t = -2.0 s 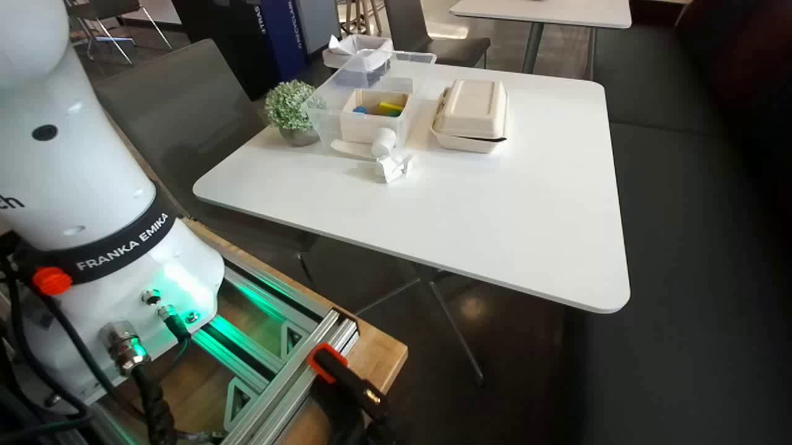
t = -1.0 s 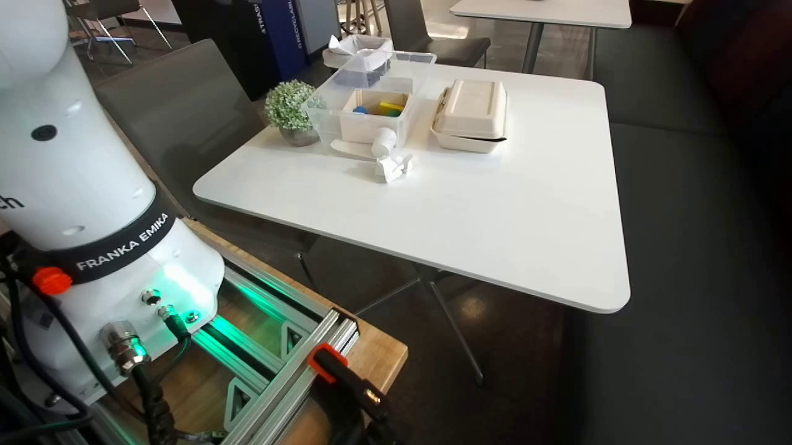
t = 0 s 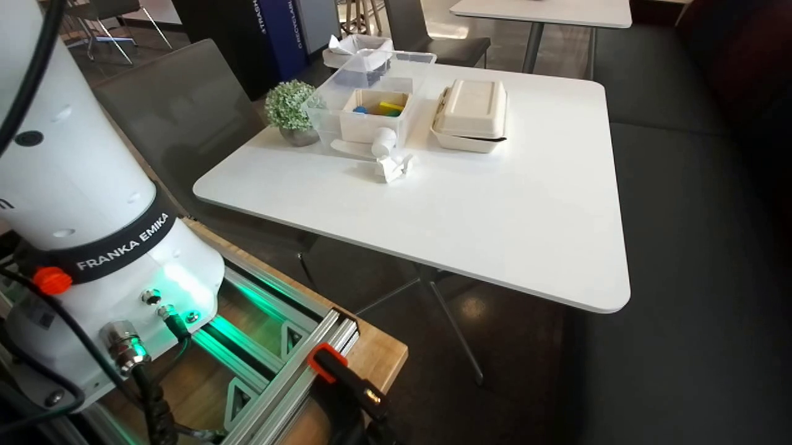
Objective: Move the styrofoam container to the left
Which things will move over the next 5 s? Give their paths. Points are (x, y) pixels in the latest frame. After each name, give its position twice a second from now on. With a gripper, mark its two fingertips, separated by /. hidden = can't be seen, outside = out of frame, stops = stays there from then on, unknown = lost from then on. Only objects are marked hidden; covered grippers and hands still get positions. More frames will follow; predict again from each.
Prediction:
beige styrofoam clamshell container: (470, 116) (470, 116) (470, 116) (470, 116) (470, 116) (470, 116) (470, 116) (473, 116) (479, 116) (492, 116) (495, 116)
gripper: outside (438, 7)/outside (469, 27)/(479, 10) (472, 38)/(481, 21) (484, 79)/(490, 61) (493, 95)/(498, 78) (492, 105)/(496, 88) (498, 105)/(499, 90) (503, 106)/(500, 92) (518, 103)/(503, 91) (522, 99)/(505, 88)

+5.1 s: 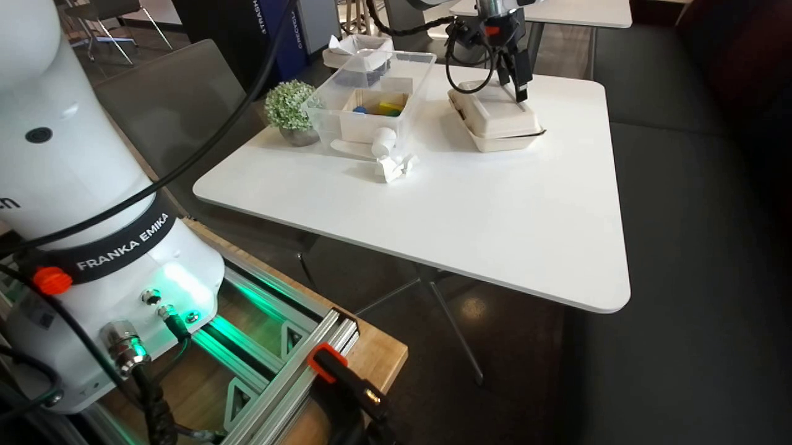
beige styrofoam clamshell container: (495, 116) (498, 113) (501, 110) (503, 108) (504, 108) (503, 104) (508, 105) (511, 105) (514, 104) (519, 103) (521, 99)
gripper: (522, 99)/(505, 88) (529, 90)/(510, 79) (537, 86)/(512, 78) (532, 79)/(513, 72) (510, 91)/(498, 81) (508, 91)/(499, 76) (512, 94)/(503, 79) (522, 92)/(504, 79) (531, 90)/(505, 82) (536, 88)/(506, 82) (540, 84)/(506, 81)

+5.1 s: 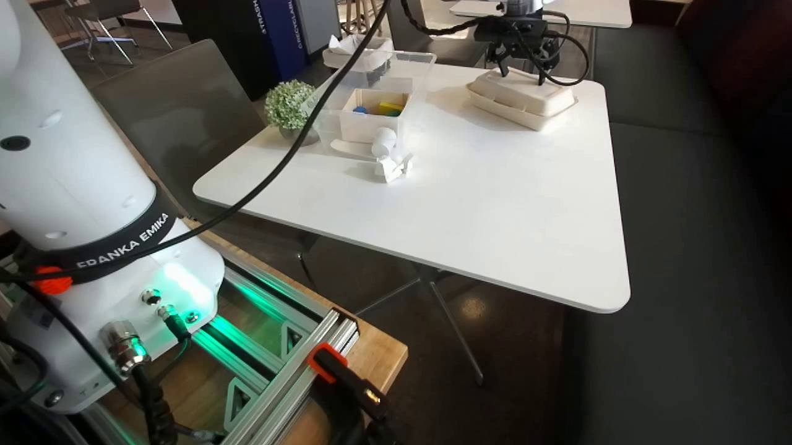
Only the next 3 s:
beige styrofoam clamshell container: (521, 99) (521, 92) (523, 87) stops
gripper: (540, 83)/(505, 80) (540, 76)/(504, 78) (541, 71)/(506, 76) (541, 66)/(505, 72) (548, 55)/(511, 57) (548, 46)/(509, 46) (515, 50)/(478, 42)

